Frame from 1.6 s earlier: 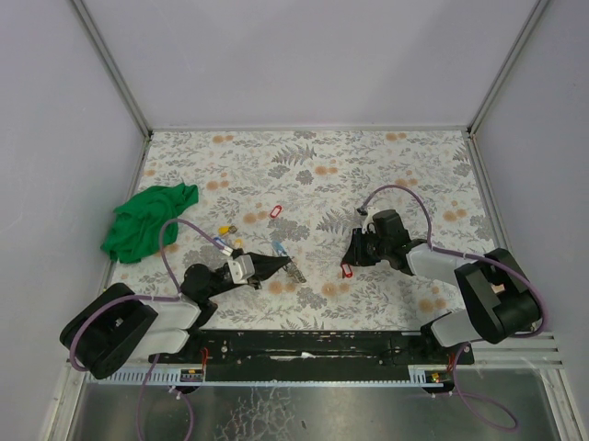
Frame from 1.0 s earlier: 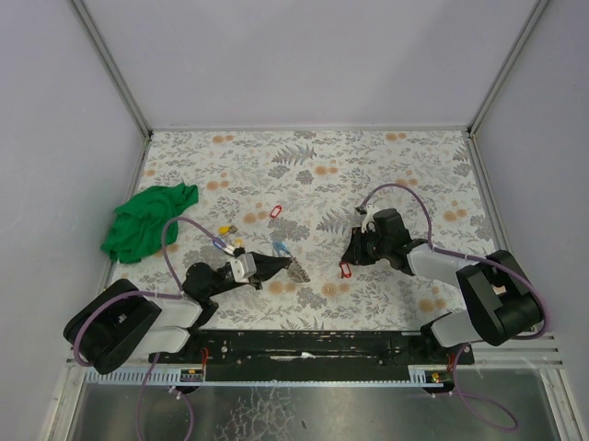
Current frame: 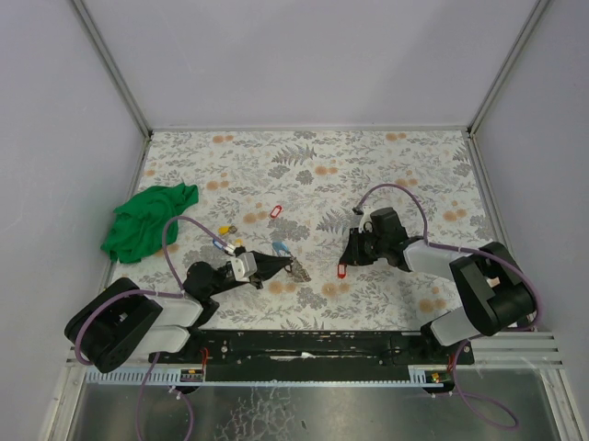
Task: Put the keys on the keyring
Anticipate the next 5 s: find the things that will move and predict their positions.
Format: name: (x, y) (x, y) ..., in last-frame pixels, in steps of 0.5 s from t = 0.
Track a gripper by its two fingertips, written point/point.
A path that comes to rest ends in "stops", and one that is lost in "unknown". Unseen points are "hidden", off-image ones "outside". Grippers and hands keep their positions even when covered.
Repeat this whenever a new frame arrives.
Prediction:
key with red tag: (342, 269) (336, 263) (331, 256) hidden hidden (319, 282) stops
metal keyring holder with blue handle: (292, 263) (293, 266) (298, 273) (301, 279) stops
robot's left gripper: (292, 257)/(292, 257) (293, 258)/(293, 259) (298, 263)/(298, 264) (300, 273)/(300, 274) (305, 280)/(305, 281) stops
robot's right gripper: (341, 261)/(343, 260) (345, 260)/(345, 260) (331, 253)/(331, 253) (323, 271)/(323, 271) (319, 281)/(319, 281) stops

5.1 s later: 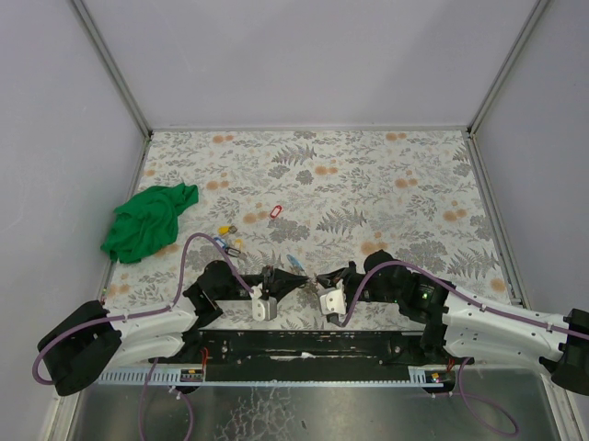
key with red tag: (316, 280) (315, 280) (314, 282) (313, 284) (314, 285) hidden (321, 314) stops
metal keyring holder with blue handle: (302, 278) (302, 278) (303, 278) (304, 280) (305, 281) (309, 280) (307, 276) (305, 264) (306, 252) stops
robot's left gripper: (309, 280)/(309, 280) (309, 280)/(309, 281) (309, 281)/(309, 282) (312, 284)/(312, 284) (312, 283)/(312, 283) (313, 280)/(313, 281) (309, 276)/(309, 277) (302, 259)/(303, 259) (302, 235)/(303, 236) (303, 228)/(303, 228) (306, 235)/(307, 235)
robot's right gripper: (317, 278)/(317, 278) (316, 279)/(316, 279) (316, 281)/(316, 281) (315, 282)/(315, 282) (315, 282)/(315, 282) (310, 279)/(310, 279) (313, 270)/(313, 268) (318, 261)/(321, 253) (311, 255)/(318, 241) (316, 228)/(324, 215) (311, 236)/(313, 221)

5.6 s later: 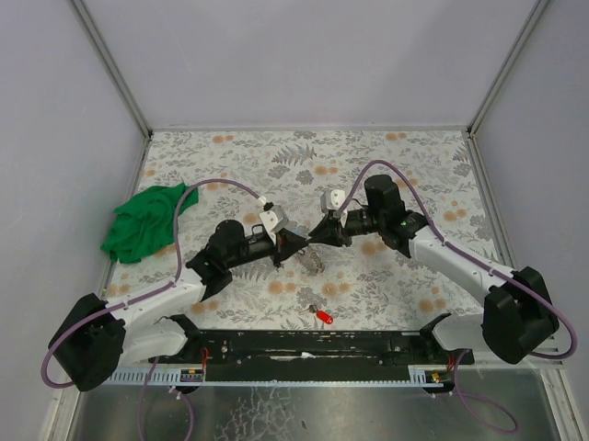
metal keyring holder with blue handle: (307, 253) (307, 249) (306, 238) (306, 237) (310, 239) (316, 242) (327, 249) (332, 253) stops
robot's left gripper: (308, 241)/(309, 241) (309, 244)/(309, 244) (300, 239)/(305, 246) (270, 229)/(286, 236) (277, 230)/(286, 231) (278, 236)/(284, 236) (293, 248)/(300, 249) (276, 240)/(284, 240) (274, 242)/(282, 243) stops
robot's right gripper: (309, 240)/(309, 235) (309, 245)/(309, 243) (311, 234)/(311, 234) (334, 234)/(334, 234) (335, 232)/(343, 227) (311, 236)/(318, 230) (317, 237)/(324, 231) (302, 251)/(309, 243) (297, 257)/(302, 251) (303, 255)/(306, 251) (308, 258)/(311, 254)

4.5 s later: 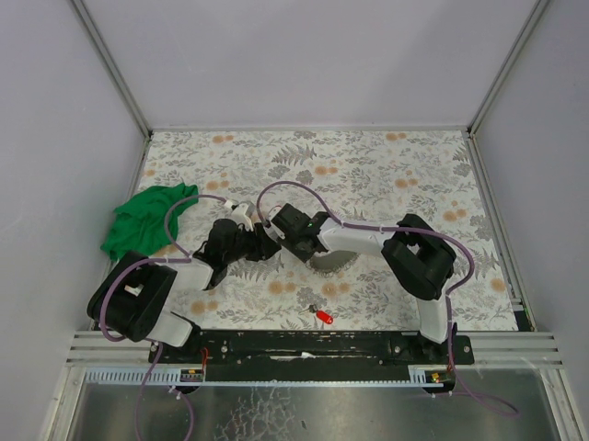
metal keyring holder with blue handle: (332, 255) (334, 255) (336, 255) (335, 255) (334, 256) (333, 256) (328, 251) (315, 248) (309, 250) stops
robot's left gripper: (273, 244)/(281, 245) (272, 245)/(280, 245) (272, 245)/(280, 245) (273, 245)/(280, 246) (272, 246)/(280, 247) (273, 246)/(280, 247) (285, 243)/(290, 247) (295, 240)/(298, 246) (301, 243)/(301, 247) (303, 249)/(303, 249) (300, 227)/(301, 228)
robot's right gripper: (303, 255)/(306, 251) (308, 258)/(311, 254) (307, 253)/(311, 248) (307, 256)/(311, 251) (311, 262)/(314, 258) (312, 260)/(312, 260) (310, 247)/(310, 247) (304, 240)/(304, 240) (303, 246)/(303, 246) (303, 248)/(303, 248) (318, 244)/(321, 235)

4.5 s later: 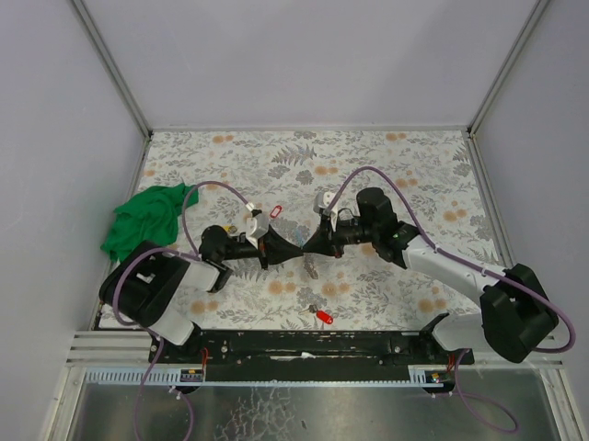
metal keyring holder with blue handle: (306, 255) (305, 250) (304, 246) (303, 242) (302, 244) (301, 246) stops
robot's left gripper: (303, 248)/(303, 249) (300, 226)/(300, 227) (298, 230)/(298, 231) (300, 236)/(300, 236) (302, 237)/(302, 237) (296, 238)/(298, 243) (290, 234)/(292, 240) (294, 236)/(295, 240) (295, 238)/(295, 239) (299, 233)/(299, 234) (300, 240)/(301, 241)
robot's right gripper: (304, 248)/(304, 248) (318, 243)/(321, 234) (309, 241)/(313, 232) (305, 235)/(306, 228) (303, 238)/(303, 235) (303, 237)/(303, 237) (299, 238)/(299, 238) (298, 241)/(298, 241) (299, 244)/(299, 242) (311, 233)/(311, 226) (304, 248)/(304, 241)

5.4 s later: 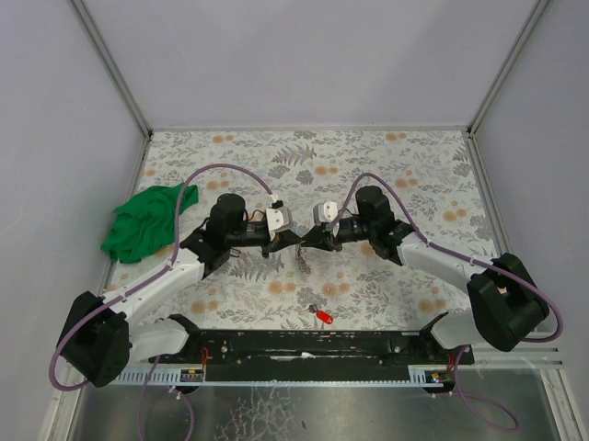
metal keyring holder with blue handle: (302, 251) (301, 252) (300, 251) (301, 252) (300, 254) (298, 252) (290, 241) stops
robot's left gripper: (302, 240)/(302, 241) (300, 239)/(301, 243) (292, 238)/(294, 245) (295, 239)/(296, 244) (298, 238)/(299, 241) (297, 240)/(297, 241) (289, 230)/(290, 230) stops
robot's right gripper: (301, 244)/(300, 240) (301, 242)/(301, 242) (301, 242)/(301, 242) (301, 242)/(301, 242) (300, 243)/(300, 243) (304, 246)/(304, 240) (311, 267)/(315, 258) (314, 309)/(321, 303) (318, 313)/(320, 311) (318, 311)/(321, 310) (331, 300)/(331, 300)

